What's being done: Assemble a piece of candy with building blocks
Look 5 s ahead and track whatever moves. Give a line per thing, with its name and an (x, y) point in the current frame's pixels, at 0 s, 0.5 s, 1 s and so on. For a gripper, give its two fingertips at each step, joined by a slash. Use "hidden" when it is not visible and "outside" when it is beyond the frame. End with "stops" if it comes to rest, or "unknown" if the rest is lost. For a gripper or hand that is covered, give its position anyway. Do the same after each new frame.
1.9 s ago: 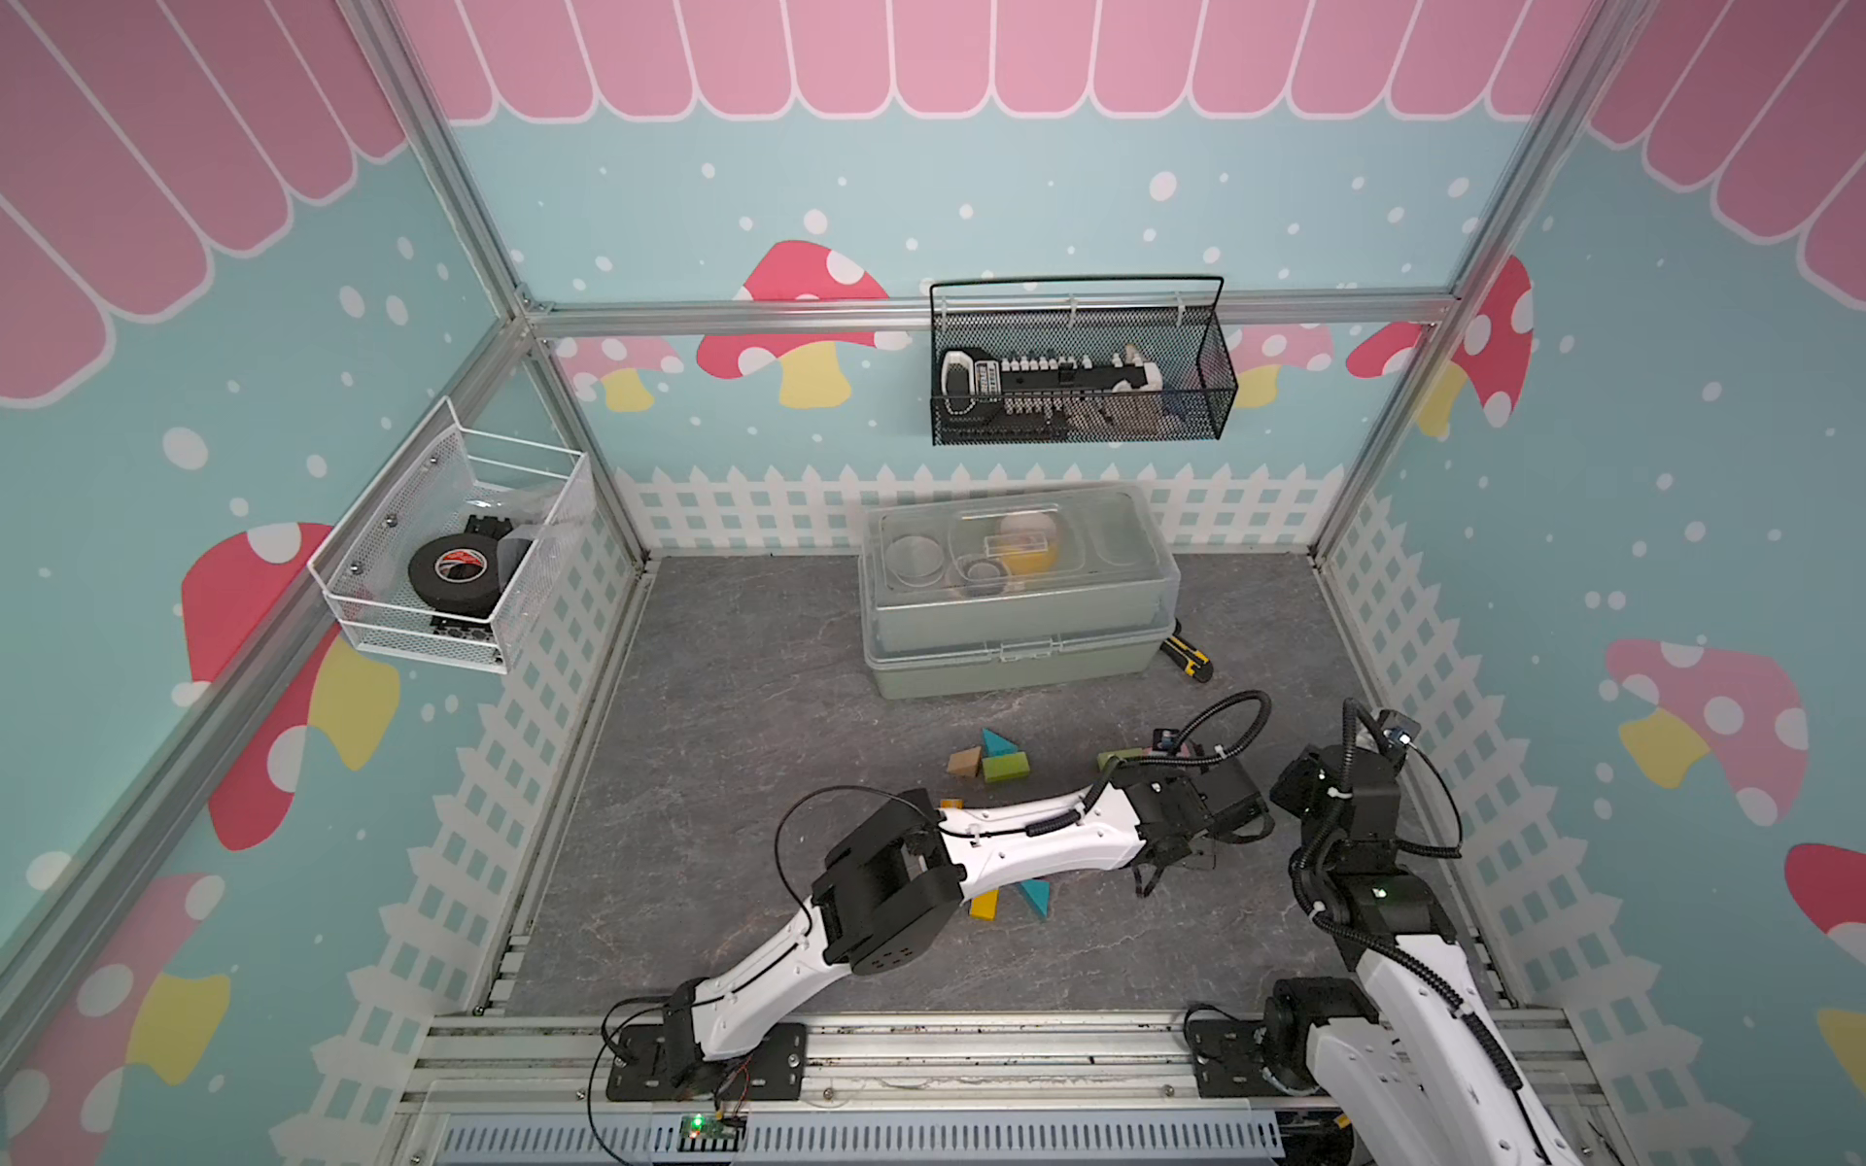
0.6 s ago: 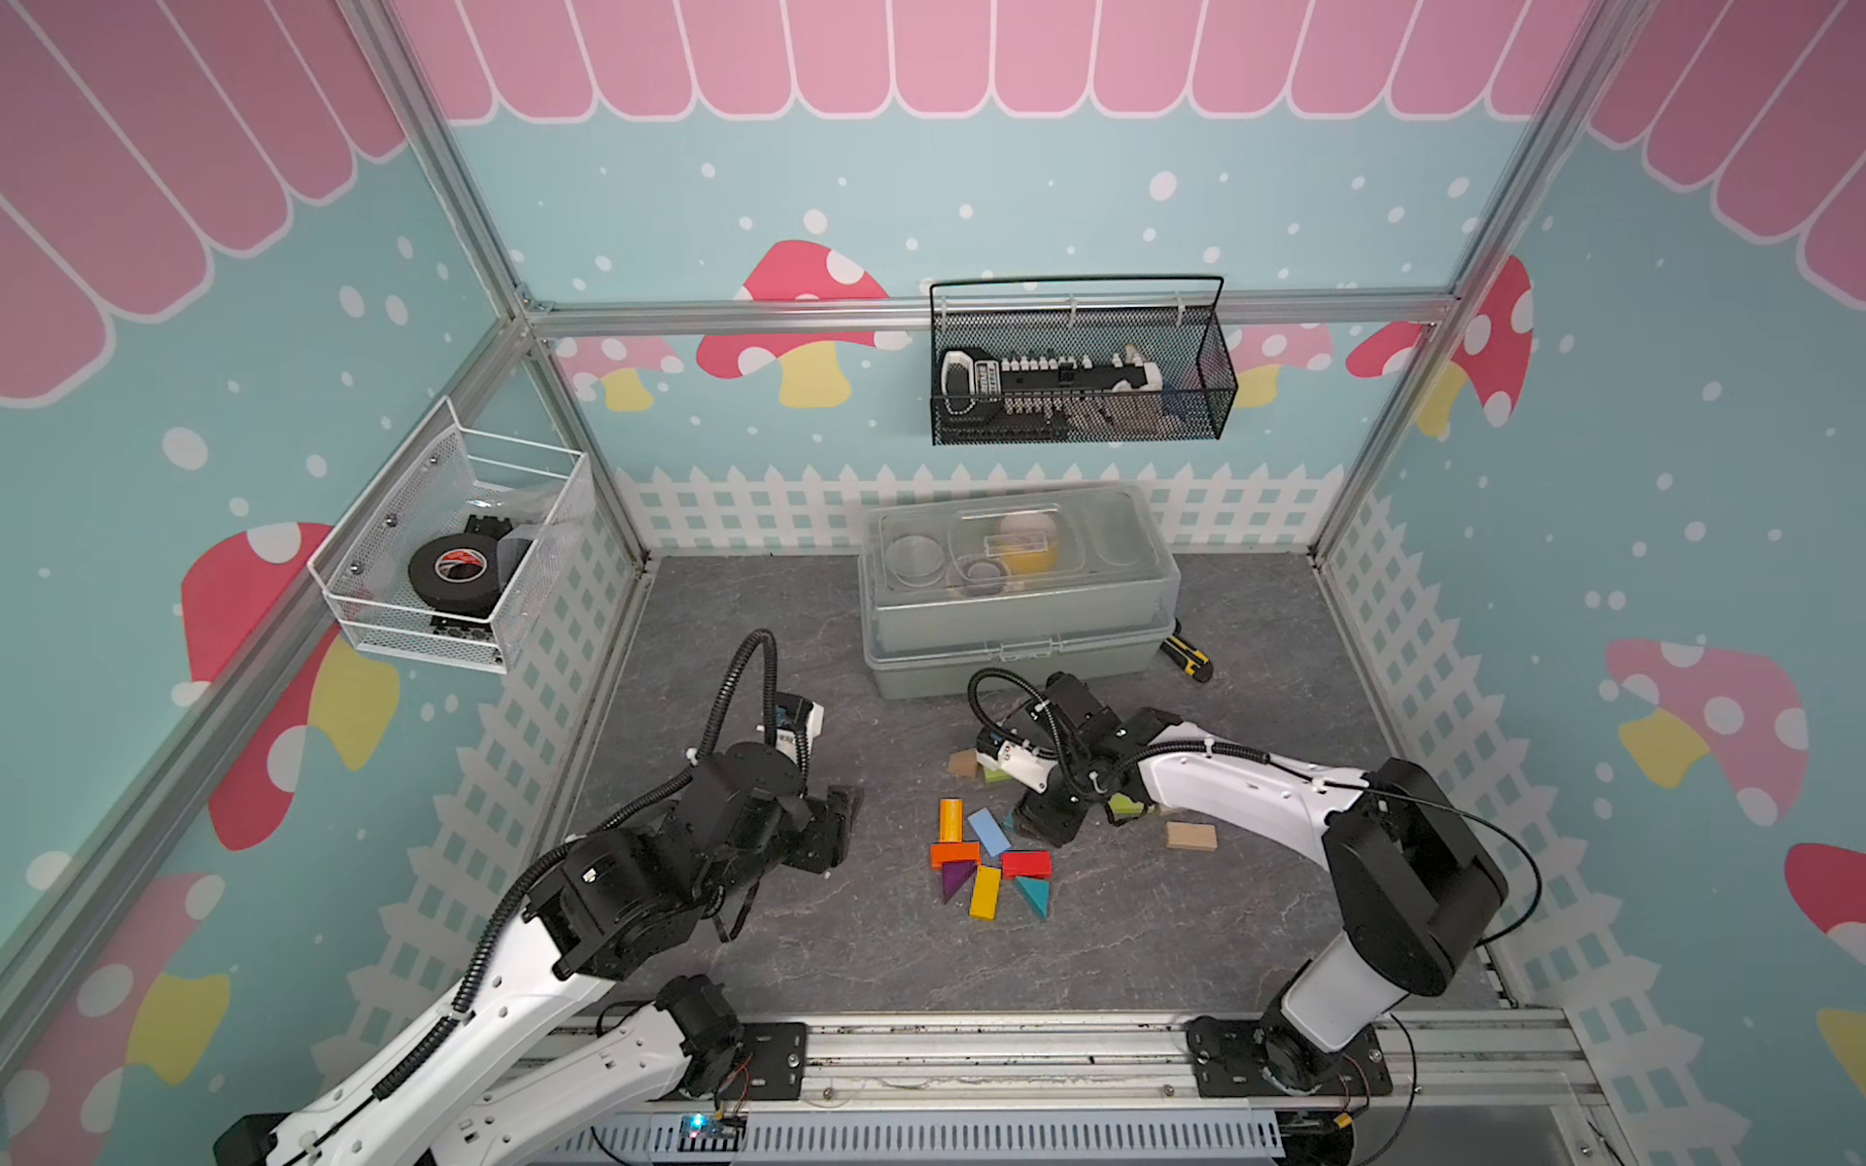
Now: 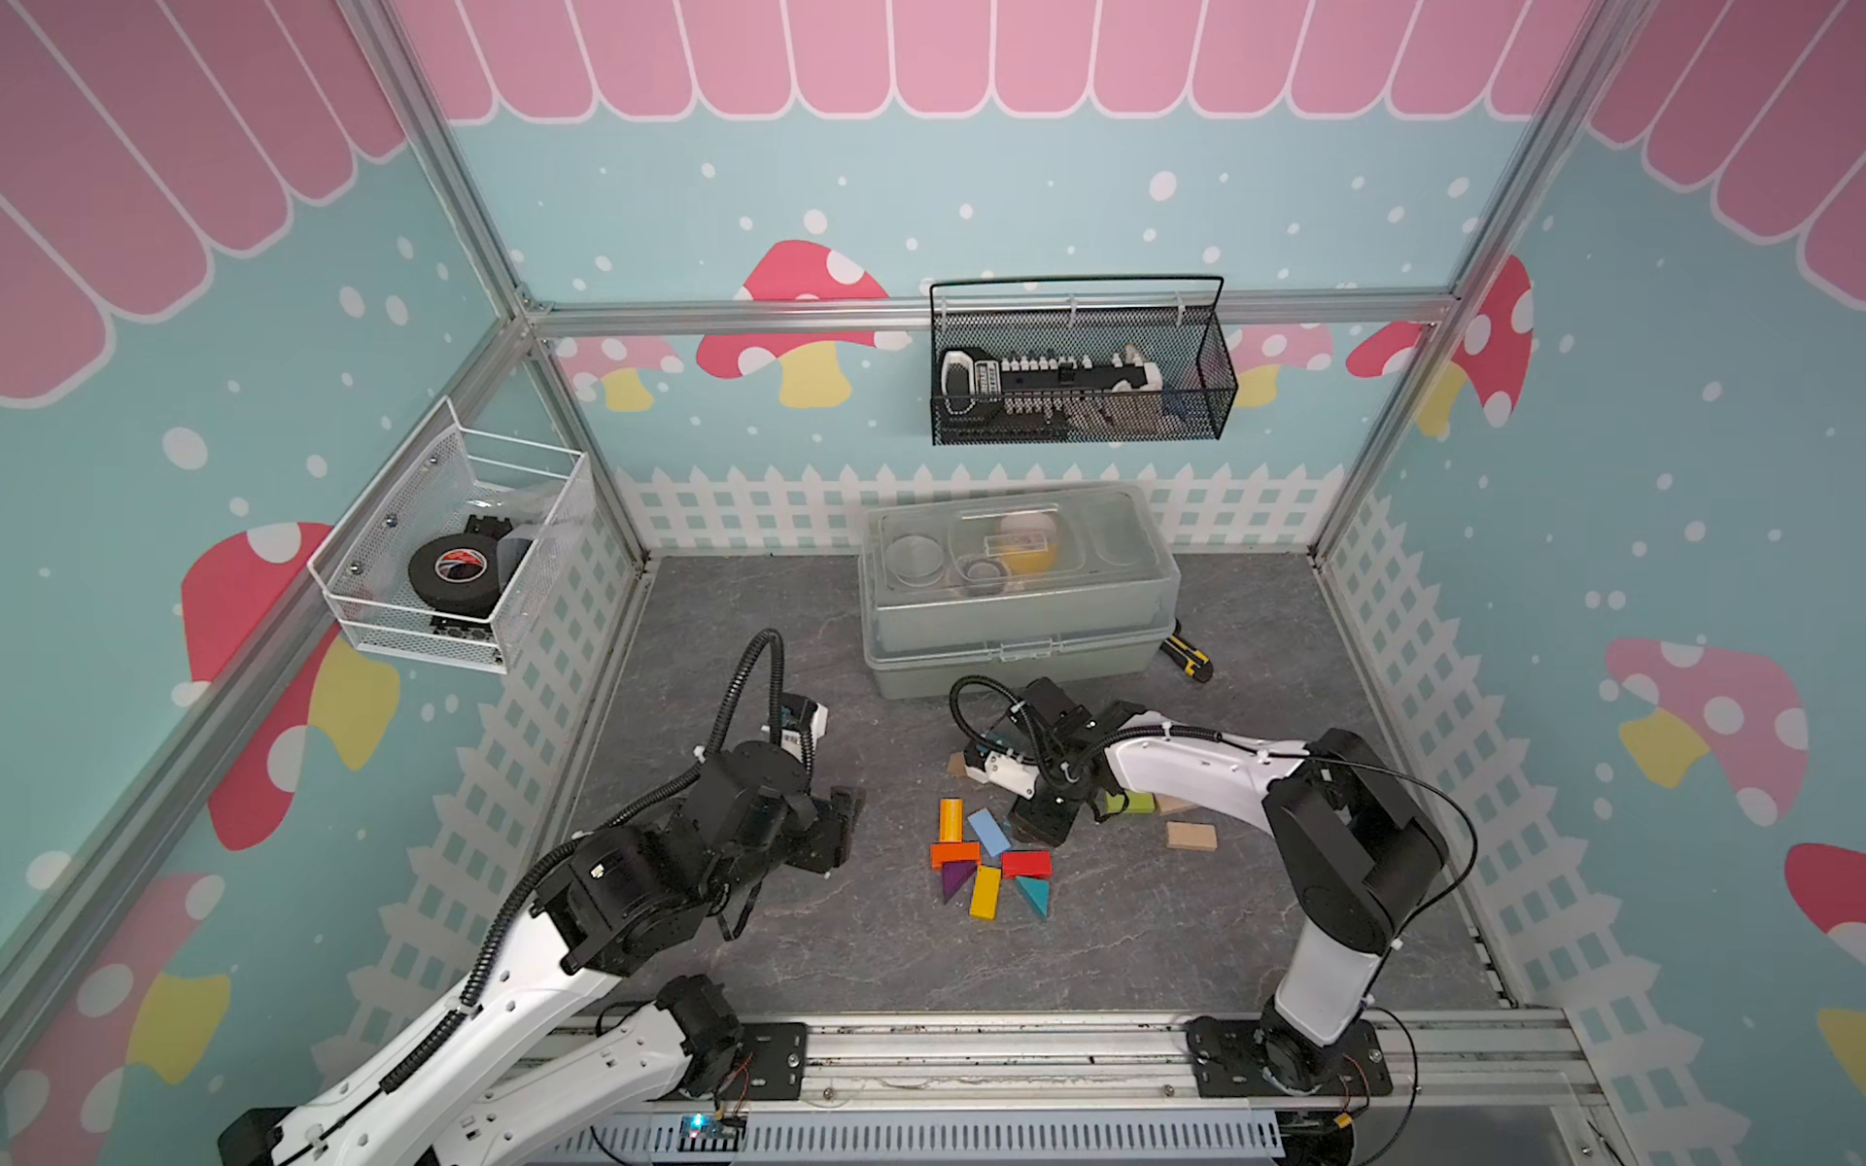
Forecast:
robot's left gripper: (805, 782)/(862, 796) (807, 782)/(863, 797) (803, 783)/(860, 798) (804, 784)/(861, 798) (806, 785)/(863, 799) (809, 785)/(866, 801) (811, 787)/(868, 802) (830, 787)/(885, 802) (1015, 815)/(1065, 839) (1088, 842)/(1134, 865) (1088, 852)/(1134, 874)
robot's right gripper: (1019, 836)/(1032, 810) (1022, 826)/(1029, 812) (1060, 810)/(1063, 792) (1118, 852)/(1117, 833) (1126, 852)/(1125, 834) (1128, 851)/(1127, 833) (1134, 853)/(1133, 825) (1114, 806)/(1124, 770) (1178, 785)/(1214, 781) (1196, 814)/(1222, 817) (1193, 837)/(1223, 841)

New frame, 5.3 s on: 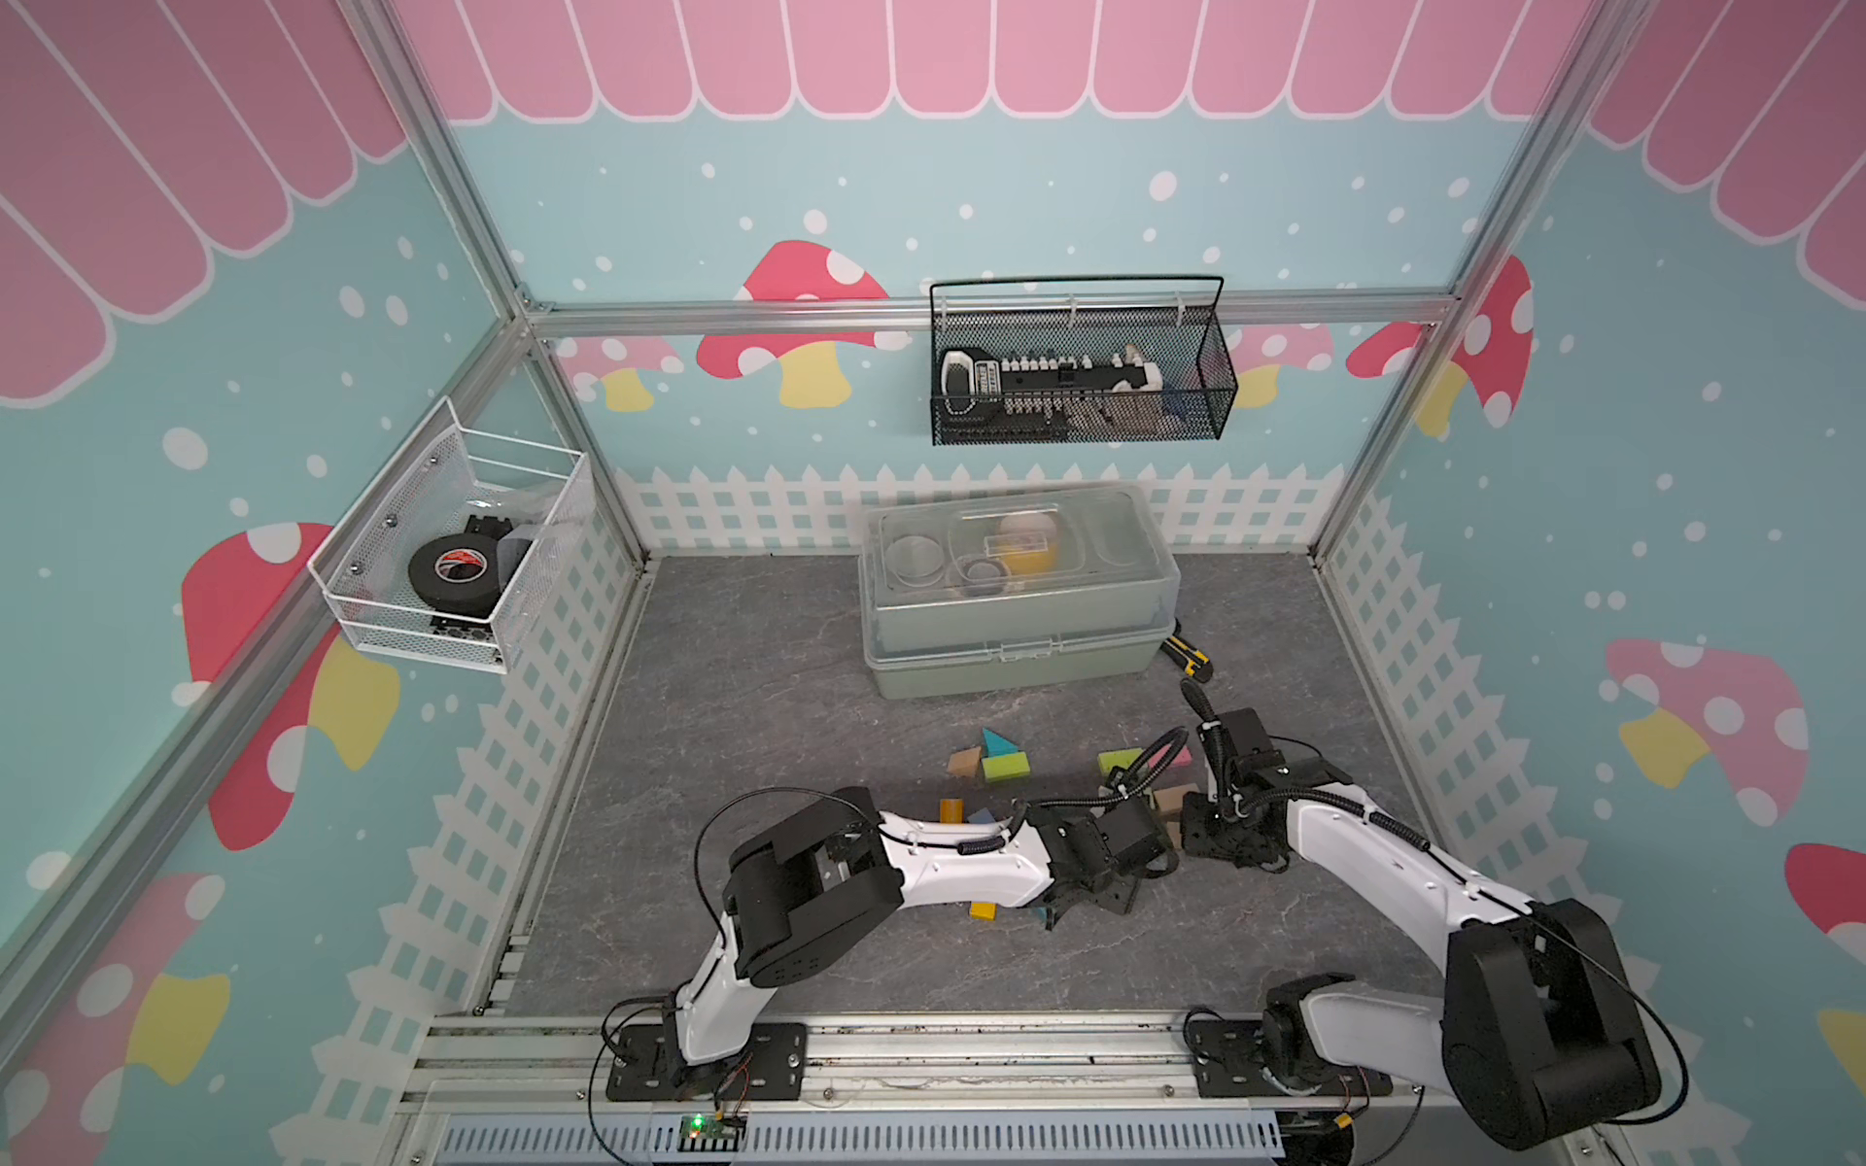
robot's right gripper: (1189, 838)/(1220, 843) (1189, 846)/(1217, 851) (1183, 842)/(1215, 847) (1185, 839)/(1217, 845) (1185, 840)/(1213, 845) (1181, 841)/(1207, 846) (1178, 839)/(1207, 844) (1179, 833)/(1208, 838) (1189, 827)/(1220, 833) (1215, 810)/(1245, 816) (1215, 807)/(1244, 813)

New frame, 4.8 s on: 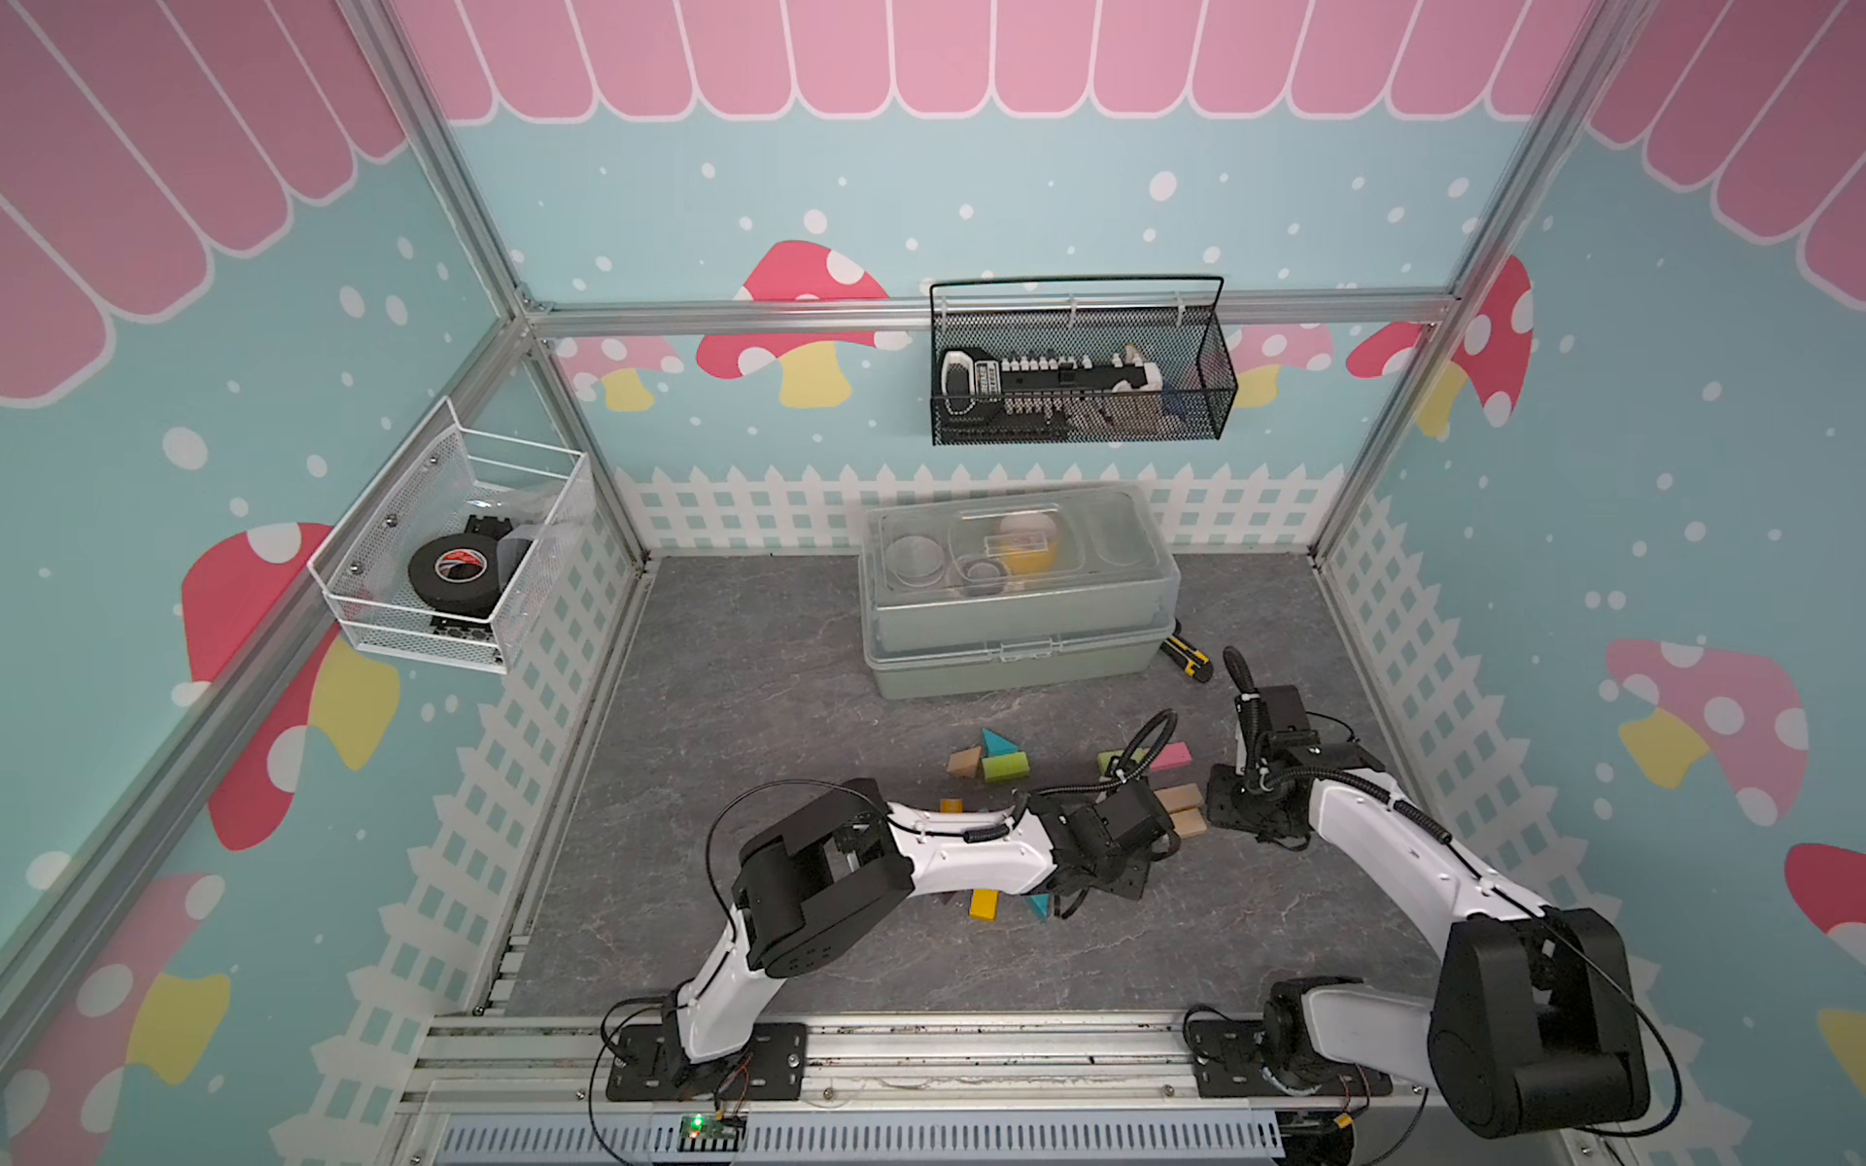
robot's left gripper: (1112, 856)/(1141, 865) (1113, 842)/(1140, 851) (1110, 836)/(1138, 846) (1107, 839)/(1140, 851) (1105, 840)/(1140, 853) (1106, 834)/(1141, 847) (1108, 827)/(1144, 840) (1105, 819)/(1140, 832) stops
robot's right gripper: (1217, 807)/(1246, 813) (1213, 807)/(1242, 813) (1210, 808)/(1238, 814) (1202, 817)/(1233, 825) (1192, 840)/(1221, 846) (1187, 847)/(1216, 853) (1184, 839)/(1213, 845) (1182, 833)/(1210, 838) stops

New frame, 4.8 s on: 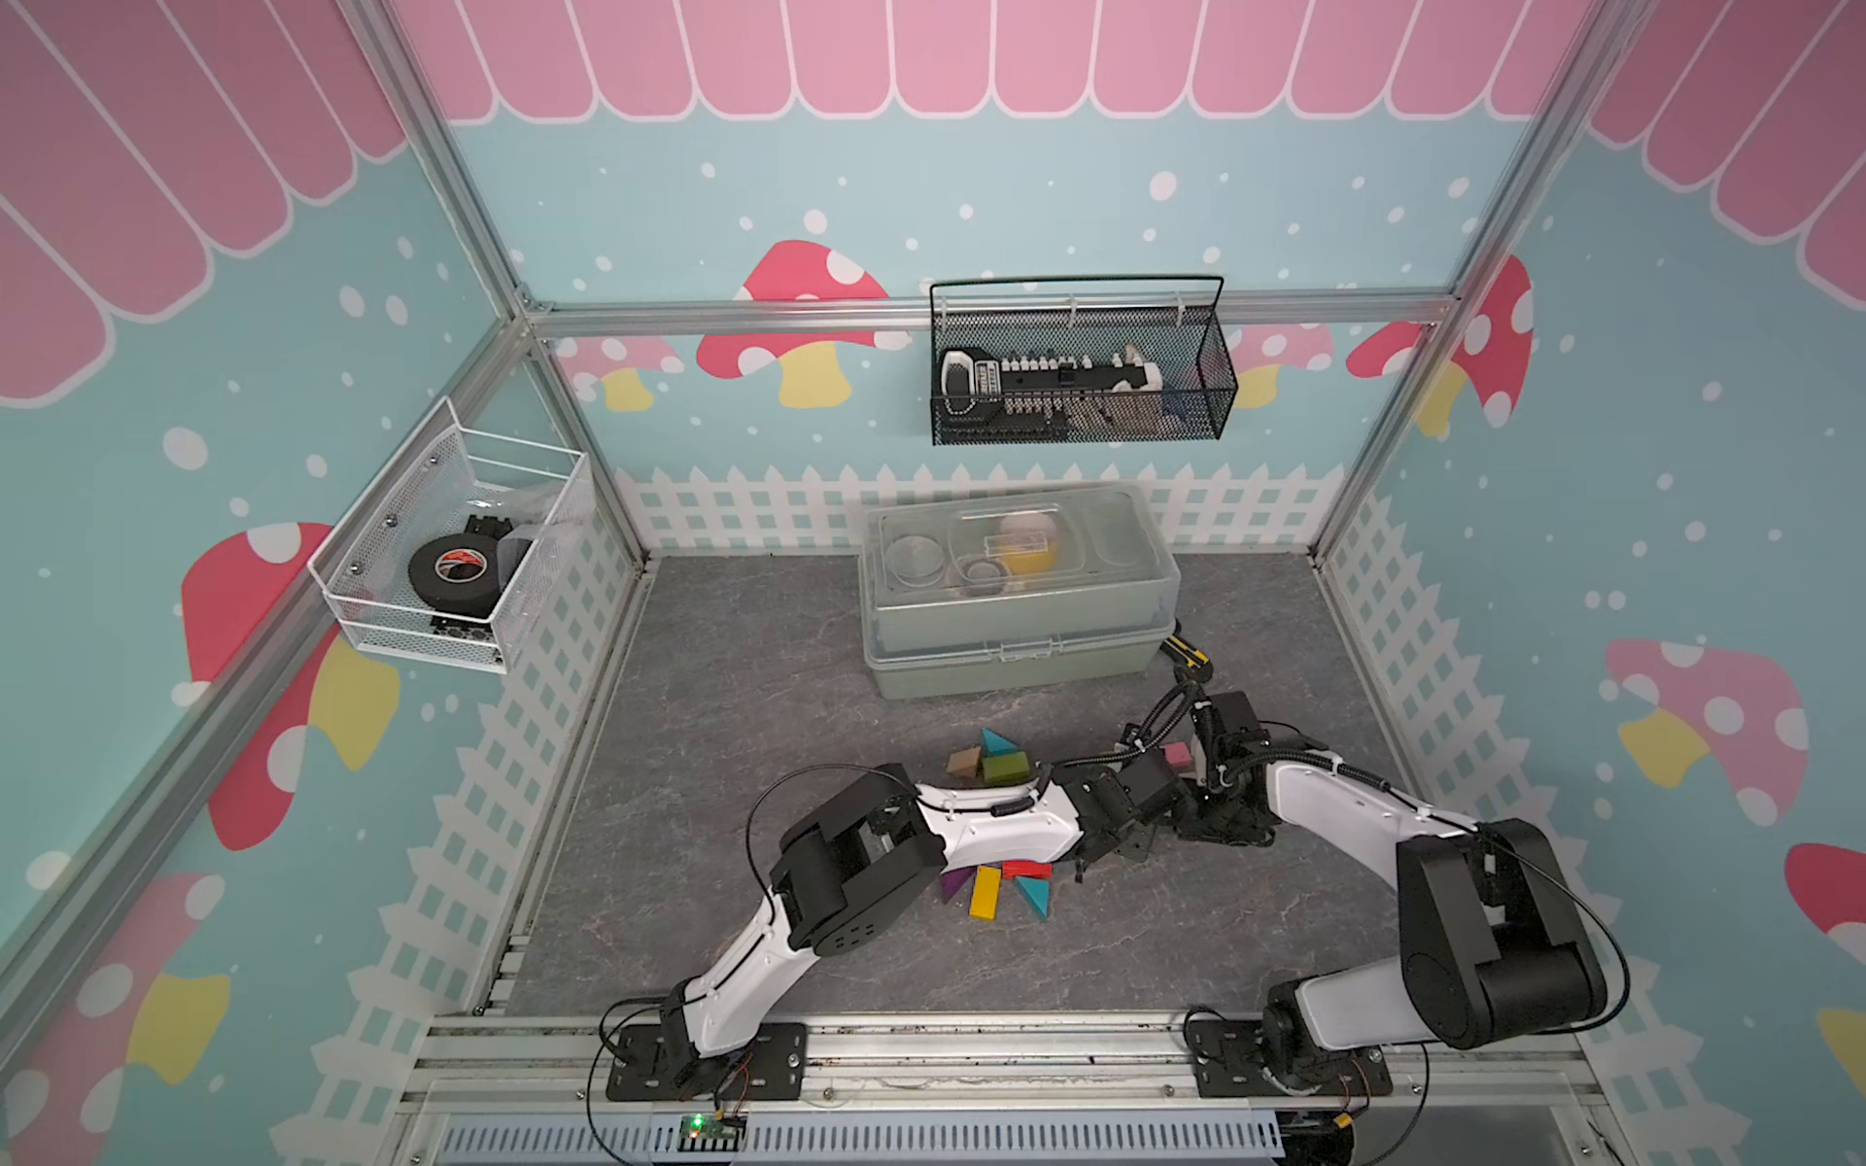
robot's left gripper: (1107, 808)/(1141, 822) (1101, 812)/(1138, 827) (1097, 789)/(1135, 801) (1072, 778)/(1104, 786) (1075, 791)/(1105, 799) (1078, 789)/(1109, 797) (1073, 788)/(1105, 796) stops
robot's right gripper: (1179, 827)/(1206, 830) (1181, 822)/(1209, 826) (1200, 790)/(1227, 794) (1205, 776)/(1229, 780) (1204, 773)/(1227, 778) (1200, 773)/(1224, 777) (1208, 771)/(1233, 776) (1202, 815)/(1226, 820) (1186, 833)/(1208, 836) (1180, 823)/(1201, 826) (1177, 815)/(1198, 819)

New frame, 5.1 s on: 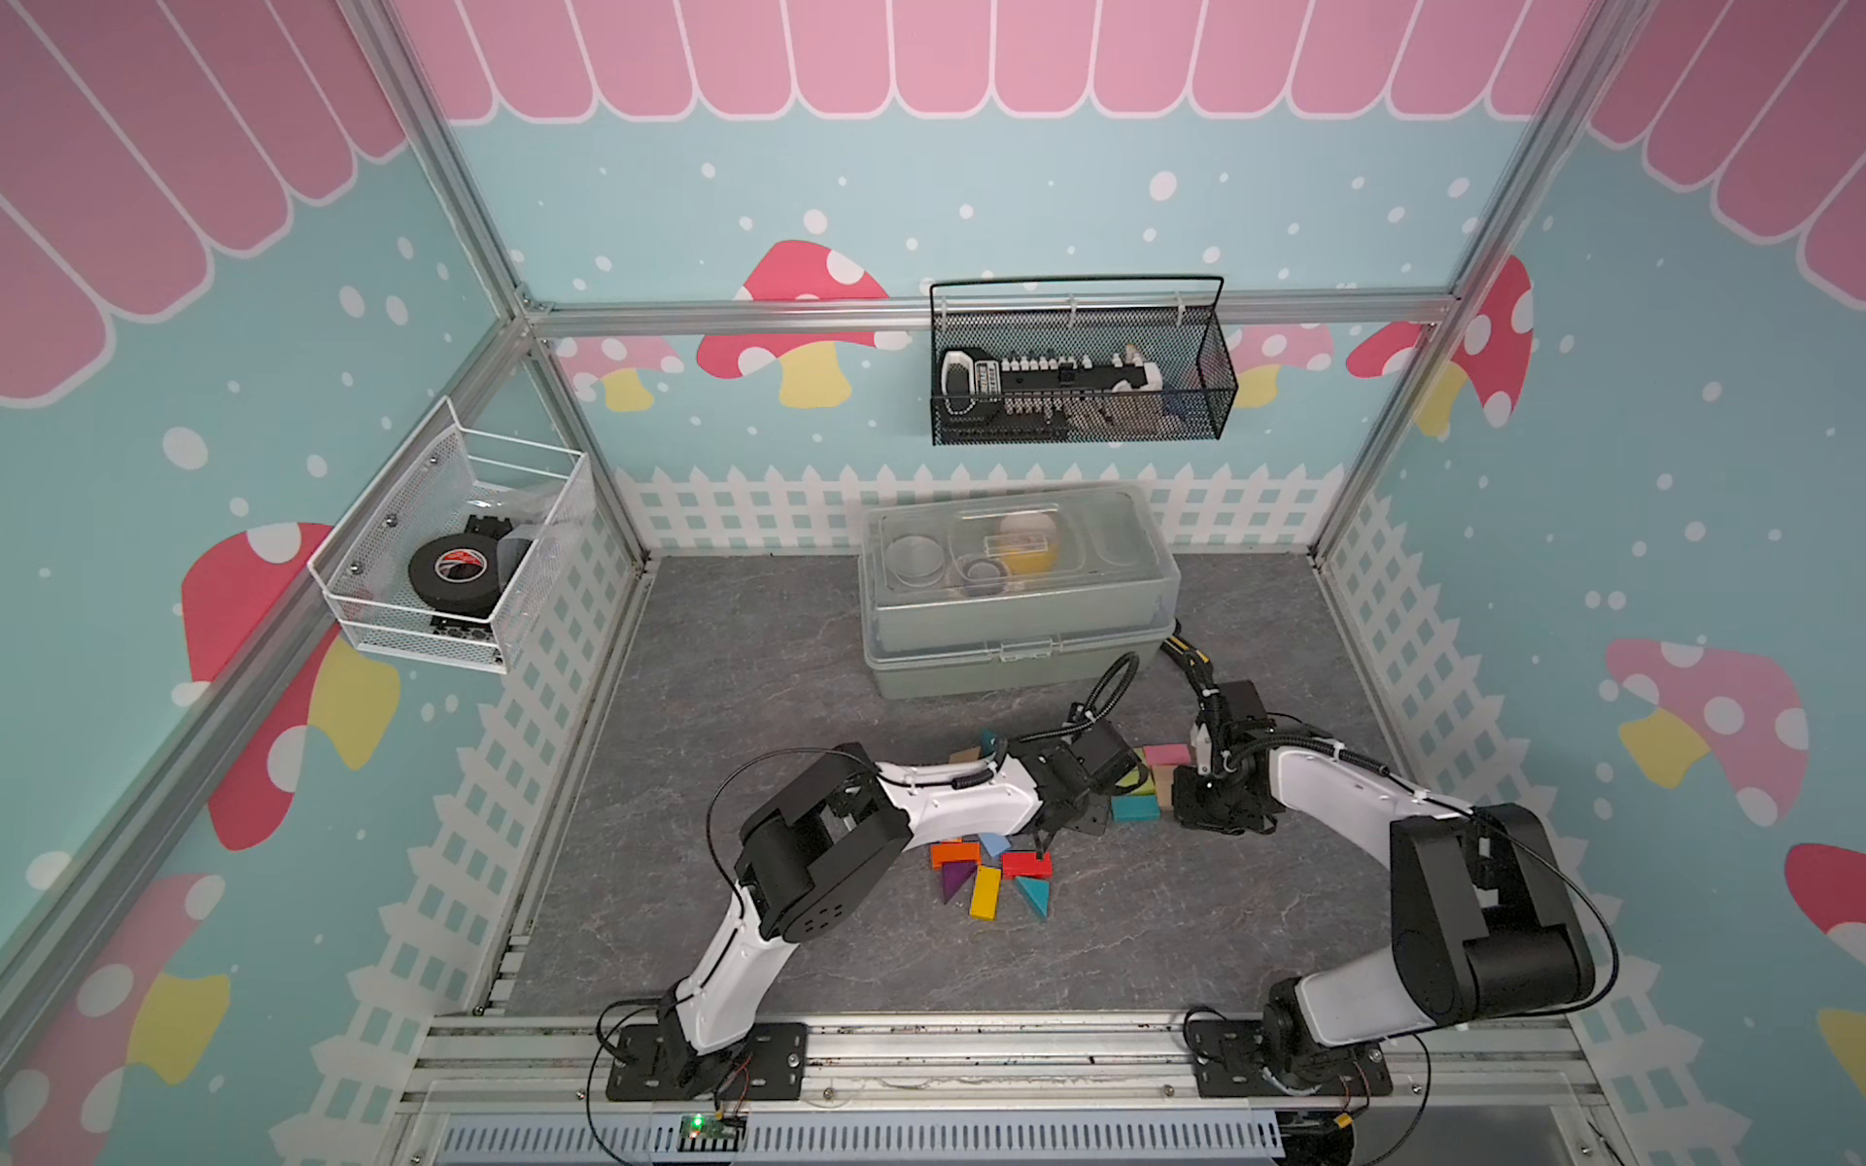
robot's right gripper: (1178, 816)/(1200, 820) (1198, 825)/(1221, 828) (1193, 814)/(1215, 816) (1200, 791)/(1224, 794) (1203, 757)/(1224, 759) stops

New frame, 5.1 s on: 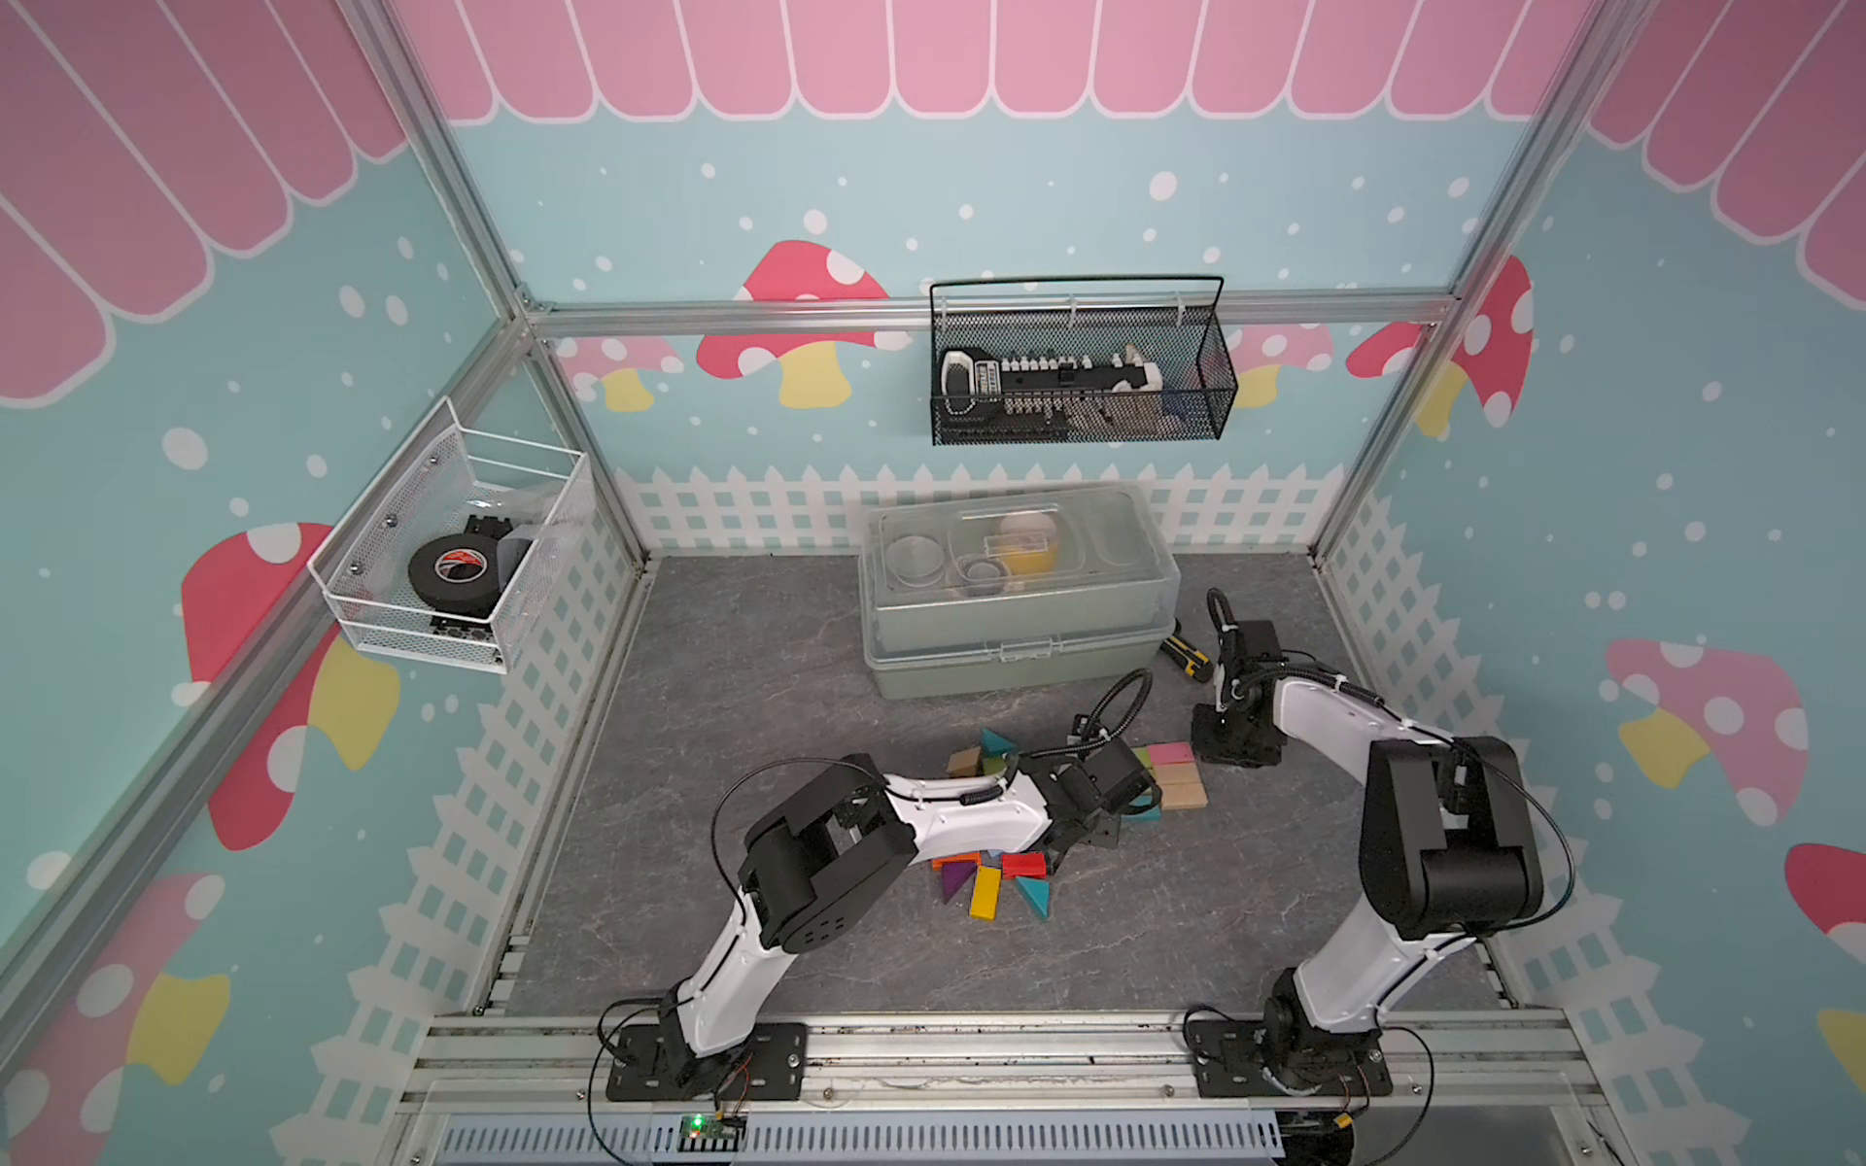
teal triangular block: (1000, 743) (1000, 743) (1000, 743) (1000, 743) (1000, 743) hidden hidden hidden hidden hidden (1061, 700)
robot's left gripper: (1073, 808)/(1105, 814) (1083, 808)/(1115, 813) (1079, 807)/(1114, 813) (966, 747)/(1010, 750) (793, 752)/(853, 750) (769, 776)/(833, 779) stops
robot's right gripper: (1206, 752)/(1227, 755) (1206, 753)/(1226, 755) (1207, 751)/(1230, 754) (1124, 739)/(1154, 738) (1002, 744)/(1026, 720) (989, 759)/(1009, 731) (987, 757)/(1001, 736) (987, 756)/(1000, 738) (989, 757)/(999, 743) (993, 755)/(1001, 743) (1062, 716)/(1069, 703)

